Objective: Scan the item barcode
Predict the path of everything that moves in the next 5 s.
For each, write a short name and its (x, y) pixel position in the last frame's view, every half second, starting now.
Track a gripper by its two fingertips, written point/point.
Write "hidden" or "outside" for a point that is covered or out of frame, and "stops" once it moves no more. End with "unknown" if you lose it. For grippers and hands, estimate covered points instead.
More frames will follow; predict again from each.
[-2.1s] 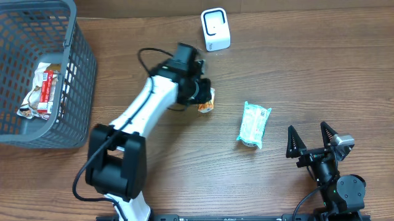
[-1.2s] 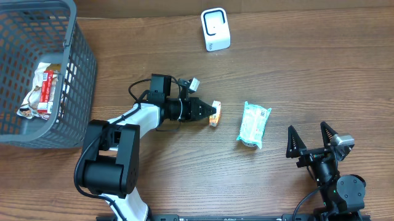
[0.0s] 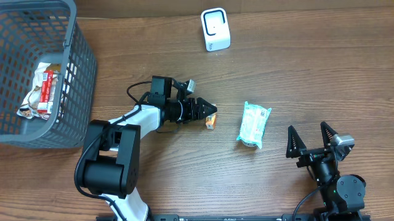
robot's left gripper: (204, 114)/(215, 111) (199, 114)/(217, 114) (198, 111)/(222, 116) (203, 115)/(218, 119) (205, 116)/(217, 119) (207, 109)/(220, 112) (203, 92)/(223, 96) (155, 88)/(183, 82) (146, 89)/(174, 81) stops
robot's right gripper: (291, 128)/(321, 123) (291, 128)/(321, 123) (291, 128)/(321, 123) (291, 128)/(321, 123) (291, 128)/(321, 123) (291, 128)/(321, 123) (291, 128)/(321, 123) (291, 128)/(321, 123) (289, 128)/(318, 123) (306, 128)/(336, 126) (293, 108)/(316, 114)

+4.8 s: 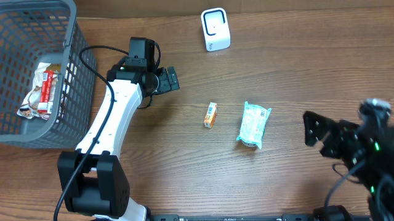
teal plastic packet: (254, 125) (254, 125) (254, 125) (255, 125) (261, 121) (278, 107) (281, 116) (283, 120) (282, 120) (284, 118) (287, 117)
robot's right gripper: (306, 115)/(339, 122) (280, 119)/(299, 133) (249, 137)/(266, 147) (249, 140)/(253, 143) (256, 137)/(257, 137) (284, 122)/(286, 121) (286, 133)/(295, 131) (281, 117)/(299, 115) (282, 125)/(295, 127) (286, 127)/(298, 129) (289, 116)/(311, 116)

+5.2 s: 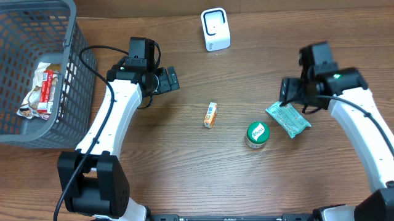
jar with green lid: (257, 135) (257, 135) (257, 135) (257, 135) (258, 136) (258, 136) (258, 136) (258, 136) (254, 116) (255, 123) (256, 128)
robot's right gripper: (282, 92)/(308, 95) (260, 104)/(291, 112) (247, 126)/(277, 131) (251, 132)/(273, 135) (249, 132)/(273, 132) (246, 136)/(274, 135) (247, 139)/(273, 138) (250, 142)/(271, 141) (245, 121)/(265, 119) (246, 121)/(267, 118) (249, 137)/(268, 134)

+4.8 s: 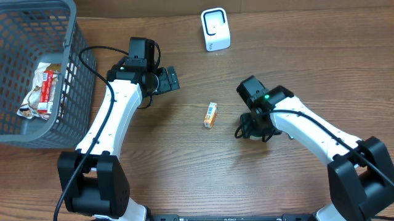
jar with green lid: (256, 128) (255, 130) (255, 131) (253, 123) (250, 111) hidden (209, 25) (217, 12) (217, 11) (217, 12) (225, 4)
robot's right gripper: (248, 133)/(267, 130) (245, 137)/(270, 134) (245, 134)/(269, 134) (249, 136)/(268, 135) (235, 97)/(256, 95) (221, 67)/(242, 64) (205, 40)/(224, 35) (214, 13)/(232, 10) (209, 6)/(227, 3) (209, 15)/(225, 14) (212, 13)/(228, 13)

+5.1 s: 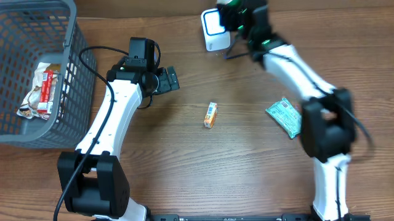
teal plastic packet: (288, 117) (288, 117) (288, 117) (288, 117) (288, 117) (288, 117) (288, 117) (288, 117) (288, 117) (278, 119) (260, 123)
jar with green lid: (227, 2) (323, 55) (324, 88) (325, 102) (326, 102) (328, 101) (329, 100) (329, 100) hidden hidden (329, 100)
robot's right gripper: (221, 6)/(238, 7) (305, 41)/(325, 48) (315, 92)/(334, 100) (314, 101)/(339, 112) (316, 94)/(334, 103) (298, 99)/(300, 99) (264, 117)/(268, 117) (269, 101)/(270, 101) (301, 105)/(301, 105) (283, 114)/(284, 114) (247, 119)/(249, 119)

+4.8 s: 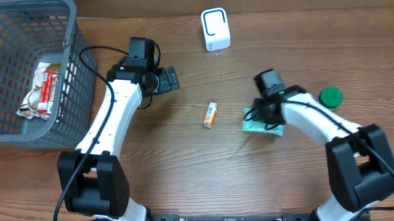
teal plastic packet: (263, 122) (254, 125) (254, 125) (254, 125) (254, 125) (255, 124) (255, 124) (255, 123) (254, 123) (253, 124) (250, 125)
robot's left gripper: (146, 89)/(174, 81) (146, 89)/(174, 81) (149, 82)/(176, 75) (210, 100)/(211, 99) (243, 120)/(243, 120) (242, 123)/(242, 123) (242, 123)/(242, 123) (242, 123)/(242, 123) (242, 123)/(242, 123) (241, 119)/(241, 119) (226, 74)/(227, 74)
robot's right gripper: (259, 117)/(261, 117) (258, 114)/(264, 115) (277, 110)/(287, 112) (273, 112)/(289, 113) (277, 112)/(292, 114) (270, 117)/(283, 119) (263, 124)/(272, 126) (261, 122)/(270, 124) (261, 123)/(267, 124) (262, 125)/(263, 125) (261, 126)/(261, 127)

